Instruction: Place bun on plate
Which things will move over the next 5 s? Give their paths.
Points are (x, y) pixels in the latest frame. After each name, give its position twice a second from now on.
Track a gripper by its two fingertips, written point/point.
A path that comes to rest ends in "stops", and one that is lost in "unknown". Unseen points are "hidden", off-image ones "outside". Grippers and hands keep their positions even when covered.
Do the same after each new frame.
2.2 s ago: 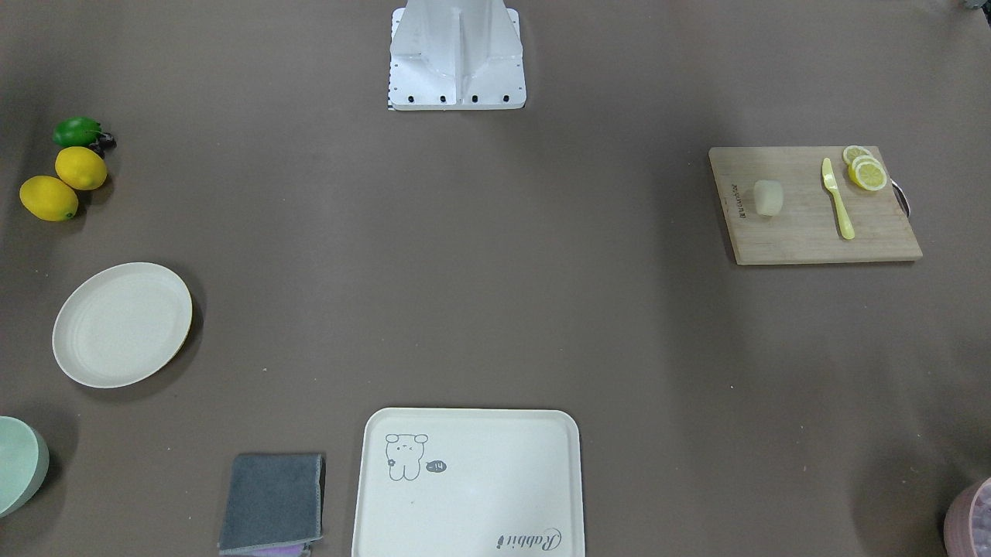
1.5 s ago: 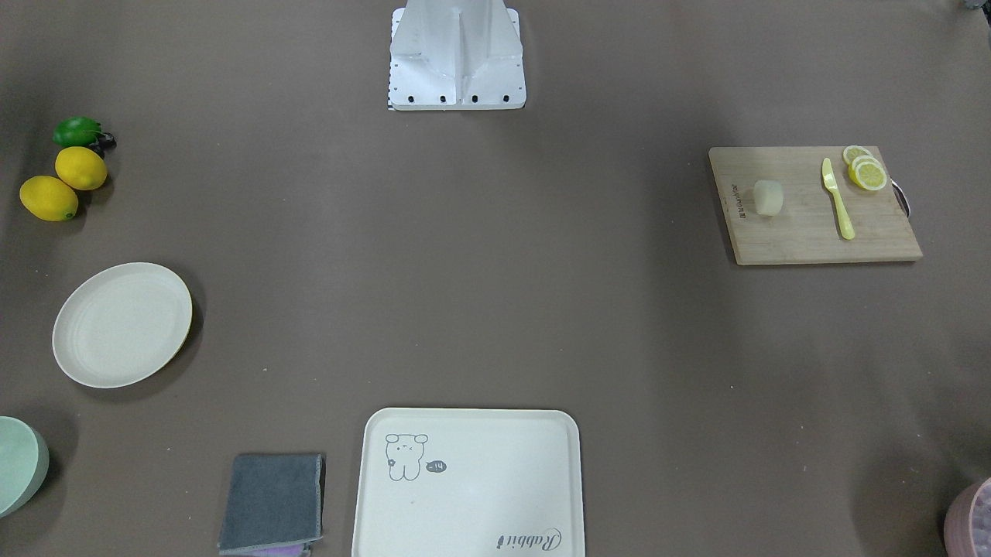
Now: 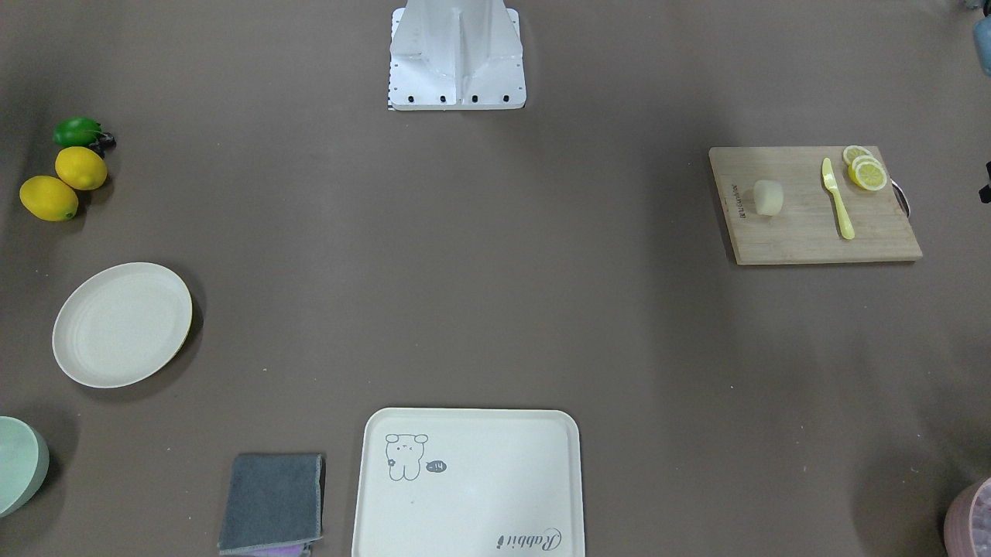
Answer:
round white plate: (122, 325) (122, 325) (122, 325) (122, 325) (122, 325) (122, 325) (122, 325) (122, 325) (122, 325) (122, 325) (236, 302)
robot's right gripper: outside outside outside outside outside (43, 279)/outside (86, 314)/(46, 327) (81, 321)/(49, 329) (75, 326)/(48, 332) (72, 327)/(70, 328) (121, 328)/(119, 329)

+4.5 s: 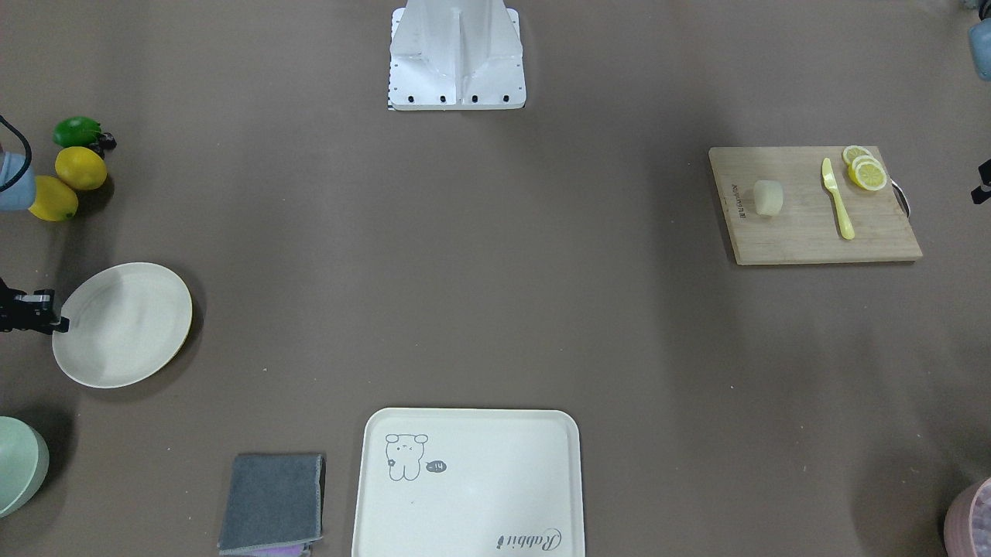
round white plate: (122, 325) (242, 301) (361, 277) (416, 259) (455, 243) (466, 245) (473, 248) stops
pale cream bun: (768, 197) (768, 197) (768, 197) (768, 197) (768, 197) (768, 197) (768, 197) (761, 198) (743, 201) (726, 205) (637, 219)
robot's left gripper: outside/(985, 186) outside/(986, 188) outside/(959, 188) (922, 178)/(873, 178) (858, 178)/(812, 180) (817, 180)/(773, 182) (800, 187)/(756, 188) (790, 191)/(758, 192) (778, 193)/(765, 193) (755, 194)/(742, 194) (654, 220)/(639, 220)
robot's right gripper: (73, 327)/(71, 327) (127, 328)/(125, 328) (300, 283)/(298, 283) (392, 247)/(389, 247) (406, 241)/(404, 241) (423, 245)/(421, 245) (428, 255)/(400, 258) (426, 256)/(376, 261) (408, 261)/(358, 264) (390, 259)/(338, 261) (322, 257)/(266, 262)

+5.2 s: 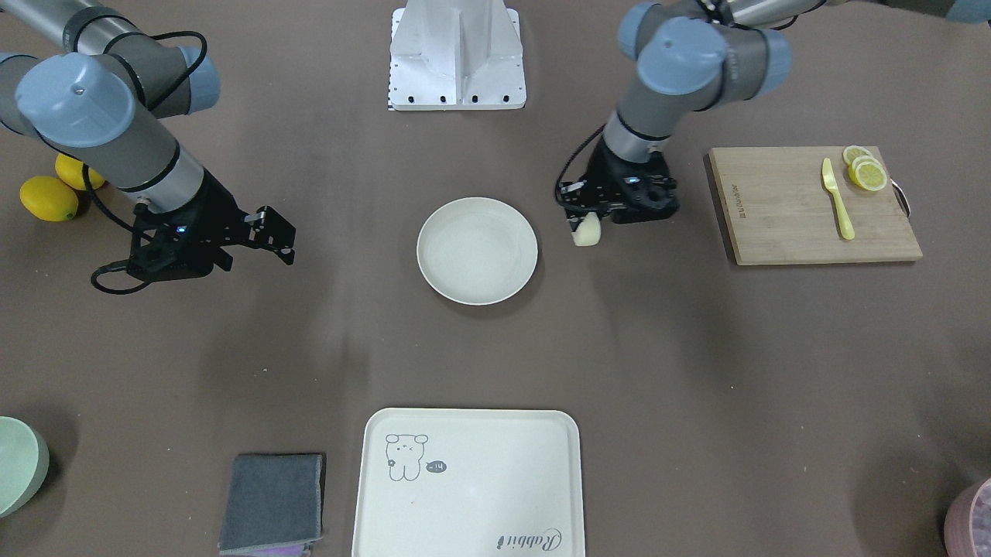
pale cream bun: (585, 227) (546, 237) (507, 247) (478, 254) stops
robot's left gripper: (591, 224)/(575, 226) (505, 243)/(489, 246) (493, 251)/(476, 254) (497, 247)/(464, 252) (544, 235)/(497, 239) (733, 247)/(667, 247) outside/(923, 243) outside outside outside outside
robot's right gripper: (289, 261)/(231, 267) (237, 258)/(179, 267) (225, 254)/(167, 262) (224, 254)/(166, 262) (214, 249)/(156, 258) (123, 257)/(58, 271) (7, 253)/outside outside outside outside outside

